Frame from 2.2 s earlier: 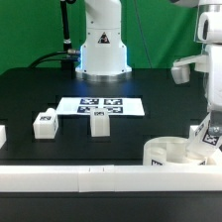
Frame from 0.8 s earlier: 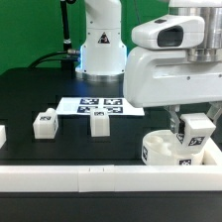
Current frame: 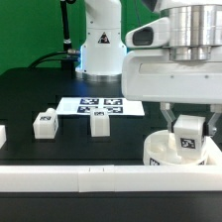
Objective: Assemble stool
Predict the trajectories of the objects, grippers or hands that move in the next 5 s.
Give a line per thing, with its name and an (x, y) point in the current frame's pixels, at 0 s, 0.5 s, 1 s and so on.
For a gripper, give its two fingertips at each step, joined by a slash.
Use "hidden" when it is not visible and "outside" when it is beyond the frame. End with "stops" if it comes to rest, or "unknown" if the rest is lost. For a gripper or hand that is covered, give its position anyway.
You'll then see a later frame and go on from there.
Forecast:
white tagged stool leg: (189, 139) (185, 139) (184, 138) (194, 137) (185, 137) stops
gripper: (179, 133)/(203, 135) (177, 131)/(196, 135) (180, 130)/(191, 135) (204, 130)/(201, 134) (208, 129)/(200, 134) (207, 107)/(204, 113) (190, 101)/(209, 101) (191, 100)/outside (184, 103)/outside (186, 108)/outside (169, 118)/(202, 109)

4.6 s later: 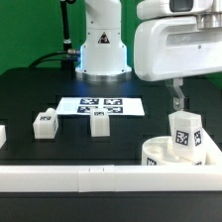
white tagged stool leg: (187, 137) (187, 137) (187, 137) (191, 137) (193, 137) (195, 137) (197, 138) (200, 139) (203, 140) (202, 140) (201, 140)
round white stool seat: (174, 156) (174, 156) (174, 156) (174, 156) (175, 155) (175, 154) (175, 156) (175, 153) (174, 150) (173, 149) (173, 152)
gripper: (186, 108)/outside (167, 123)/(199, 114) (178, 130)/(210, 122) (183, 128)/(202, 124) (184, 128)/(206, 127) (185, 125)/(206, 129) (190, 125)/(204, 131) (197, 125)/(203, 132) (218, 127)/(211, 131) (217, 127)/(207, 131) (214, 128)/(200, 131)

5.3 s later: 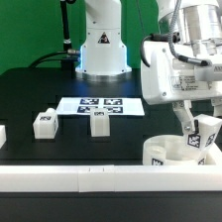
gripper: (216, 128)/(196, 132) outside/(199, 115) outside/(200, 101) outside/(200, 101) outside/(200, 102) (192, 87)/(180, 79) (173, 94)/(176, 84) (149, 91)/(172, 80) (124, 91)/(160, 83) (81, 93)/(121, 93) (83, 105)/(122, 104)

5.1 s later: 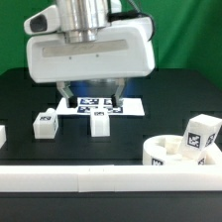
white tagged stool leg: (100, 121) (100, 121) (100, 121) (100, 121) (99, 121) (97, 121) (96, 121) (99, 110) (103, 93) (106, 88) (117, 77)
gripper: (78, 106)/(116, 105) (80, 107)/(114, 105) (85, 112)/(120, 109) (76, 117)/(110, 114) (75, 119)/(109, 116) (81, 127)/(113, 125) (87, 126)/(104, 125) (87, 126)/(104, 125) (92, 92)/(111, 91) (106, 93)/(125, 92) (106, 78)/(128, 76)

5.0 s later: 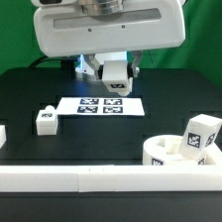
white tagged stool leg: (117, 77) (136, 81) (146, 87) (139, 107) (153, 111) (169, 109) (155, 116) (155, 120) (156, 125) (157, 130) (158, 133)
gripper: (106, 78)/(128, 76) (117, 79)/(141, 76) (133, 76)/(158, 74) (121, 100)/(145, 101) (141, 93)/(165, 92) (153, 97)/(176, 96) (143, 106)/(167, 107) (145, 107)/(168, 109) (149, 114)/(172, 115) (148, 120)/(171, 122) (148, 123)/(170, 125)

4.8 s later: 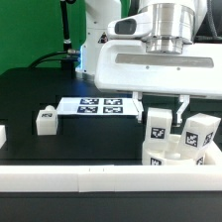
gripper: (147, 123)/(170, 125) (148, 123)/(170, 125) (137, 122)/(181, 126) (137, 119)/(181, 122) (135, 112)/(180, 114) (129, 103)/(174, 105) (132, 113)/(176, 116) (136, 123)/(179, 127) (147, 123)/(168, 127) (149, 123)/(166, 130) (159, 126)/(167, 134)

